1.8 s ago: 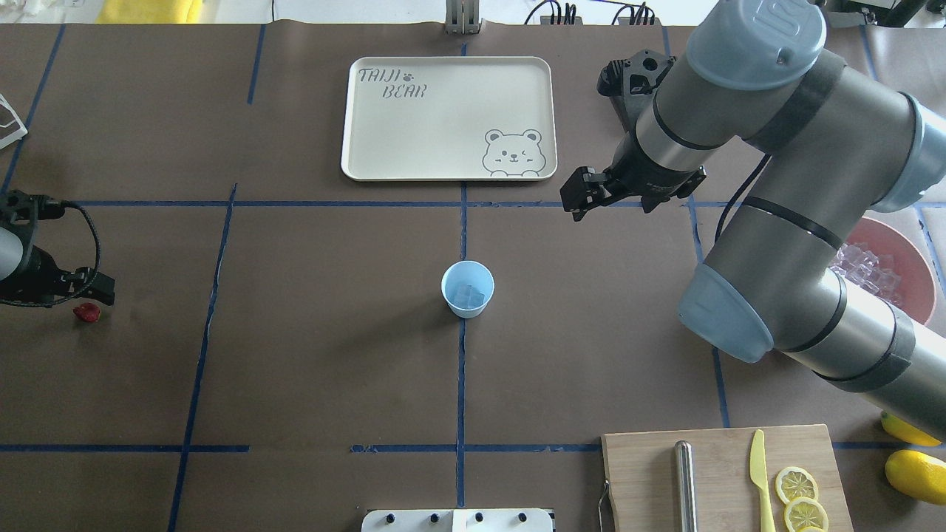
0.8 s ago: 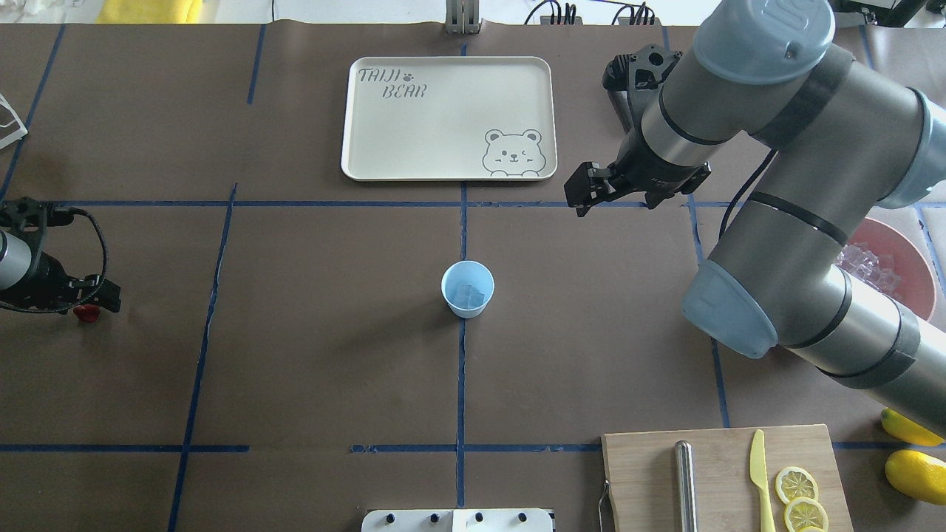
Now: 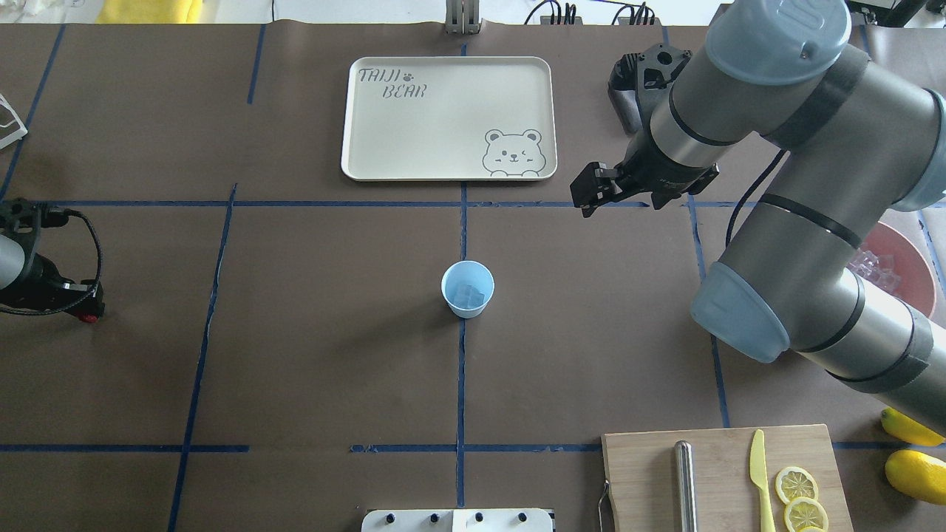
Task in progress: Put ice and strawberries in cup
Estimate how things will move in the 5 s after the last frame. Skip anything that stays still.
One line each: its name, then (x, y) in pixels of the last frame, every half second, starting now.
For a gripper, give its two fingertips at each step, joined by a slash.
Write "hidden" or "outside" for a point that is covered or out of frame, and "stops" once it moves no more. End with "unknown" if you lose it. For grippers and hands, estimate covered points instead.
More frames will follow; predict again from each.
red strawberry: (87, 312) (87, 316) (125, 297) (258, 274) (347, 265) (414, 264) (456, 271) (466, 288) (468, 293) stops
robot's left gripper: (82, 311)/(101, 311) (77, 316)/(95, 316) (120, 291)/(141, 290) (256, 269)/(277, 264) (353, 265)/(373, 257) (418, 270)/(437, 262) (448, 271)/(466, 263) (456, 290)/(474, 282) (440, 291)/(489, 270) (419, 270)/(476, 248) (328, 243)/(391, 231)
robot's right gripper: (586, 210)/(650, 203) (608, 203)/(672, 195) (713, 187)/(775, 169) (835, 161)/(894, 136) (933, 143)/outside outside outside outside outside outside outside

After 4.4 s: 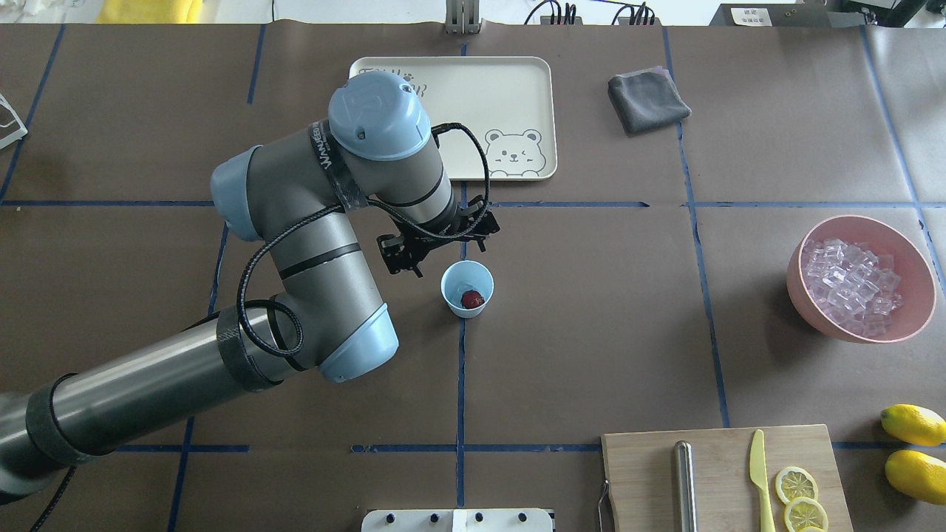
robot's left gripper: (423, 273)/(480, 250) (343, 246)/(405, 232) (178, 218)/(249, 223) outside/(67, 207) outside outside outside outside outside outside outside

